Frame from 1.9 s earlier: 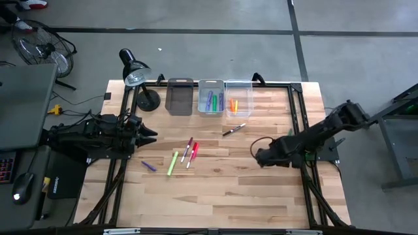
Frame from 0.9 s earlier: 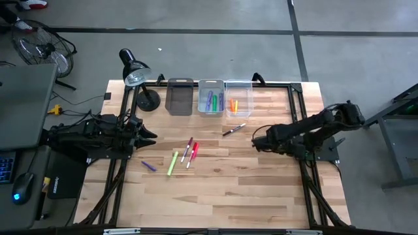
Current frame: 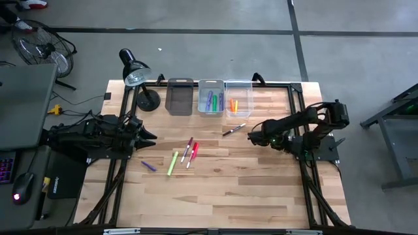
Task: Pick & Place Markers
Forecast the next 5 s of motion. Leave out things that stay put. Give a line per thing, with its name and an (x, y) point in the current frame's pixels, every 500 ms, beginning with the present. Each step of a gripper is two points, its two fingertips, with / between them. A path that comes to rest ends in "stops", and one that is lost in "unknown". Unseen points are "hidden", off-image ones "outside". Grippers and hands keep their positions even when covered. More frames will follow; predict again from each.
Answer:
robot's right gripper: (285, 149)/(289, 150) (282, 148)/(290, 151) (282, 147)/(289, 149) (282, 146)/(289, 149) (282, 149)/(289, 153) (278, 155)/(286, 157) (272, 158)/(280, 160) (277, 171)/(285, 173) (281, 163)/(289, 166) (282, 151)/(290, 154) (287, 150)/(293, 152)

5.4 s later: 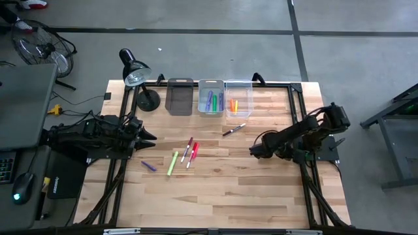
white pen with green cap: hidden hidden hidden hidden hidden (283, 136) (279, 133) (275, 130) hidden (276, 112) (275, 107)
robot's left gripper: (156, 139)/(155, 145) (156, 139)/(155, 144) (156, 139)/(155, 144) (156, 139)/(155, 144) (156, 139)/(155, 144) (156, 139)/(155, 144) (156, 139)/(155, 144) (156, 139)/(155, 144) (156, 138)/(155, 144) (157, 137)/(156, 143) (157, 131)/(157, 136)
robot's right gripper: (291, 155)/(291, 155) (294, 151)/(294, 151) (293, 153)/(293, 153) (290, 149)/(290, 149) (285, 146)/(285, 146) (276, 142)/(276, 142) (269, 138)/(269, 138) (268, 134)/(268, 134) (265, 127)/(265, 127) (266, 119)/(266, 119) (266, 105)/(266, 105)

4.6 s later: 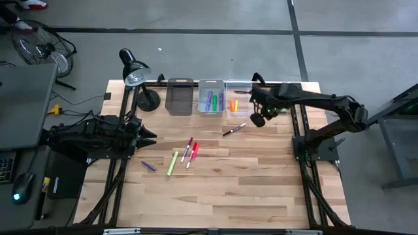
white pen with green cap: (276, 112) (274, 106) (273, 101) (271, 96) (270, 93) (270, 92) (270, 93) (271, 95) (273, 101) (271, 105) (271, 105)
robot's right gripper: (268, 115)/(268, 115) (268, 103)/(268, 103) (268, 104)/(268, 100) (265, 100)/(265, 91) (263, 103)/(264, 96) (263, 100)/(263, 94) (263, 104)/(262, 98) stops

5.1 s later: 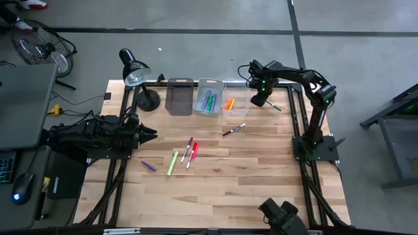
white pen with green cap: (272, 104) (272, 100) (272, 97) hidden (224, 102) (217, 108) (214, 109) (210, 112) (210, 115) stops
robot's left gripper: (157, 132)/(157, 136) (158, 129)/(158, 133) (168, 122)/(168, 127) (182, 116)/(183, 122) (198, 106)/(200, 113) (212, 105)/(215, 112) (214, 107)/(216, 115) (214, 108)/(216, 114) (215, 113)/(215, 115) stops
robot's right gripper: (263, 100)/(263, 99) (266, 92)/(266, 91) (258, 87)/(258, 87) (236, 88)/(236, 87) (220, 93)/(220, 92) (216, 104)/(216, 103) (213, 105)/(213, 104) (210, 108)/(210, 107) (210, 109)/(210, 108) (210, 109)/(210, 106) (214, 104)/(213, 98)

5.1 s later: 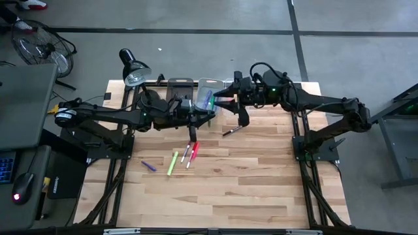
white pen with green cap: (210, 116) (201, 109) (192, 103) (185, 99) hidden hidden (179, 100) (179, 100) hidden hidden (183, 103)
robot's left gripper: (215, 113)/(215, 114) (201, 104)/(203, 105) (189, 94)/(191, 94) (182, 89)/(183, 89) (182, 94)/(184, 94) (181, 95)/(182, 95) (181, 96)/(182, 97) (182, 98)/(184, 98) (179, 98)/(181, 98) (178, 100)/(181, 100) (181, 98)/(186, 99)
robot's right gripper: (215, 102)/(215, 96) (227, 91)/(229, 83) (228, 95)/(230, 88) (228, 95)/(230, 88) (228, 96)/(230, 88) stops

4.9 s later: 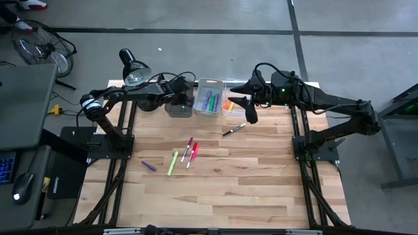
robot's left gripper: (180, 99)/(184, 99) (187, 93)/(191, 95) (187, 97)/(191, 99) (179, 109)/(182, 113) (170, 123)/(173, 127) (166, 129)/(168, 133) stops
robot's right gripper: (229, 98)/(231, 91) (229, 100)/(231, 93) (233, 108)/(235, 101) (235, 113)/(236, 106) (237, 134)/(236, 127) (235, 138)/(233, 132) (233, 135)/(231, 129) (232, 133)/(230, 128) (233, 135)/(231, 130) stops

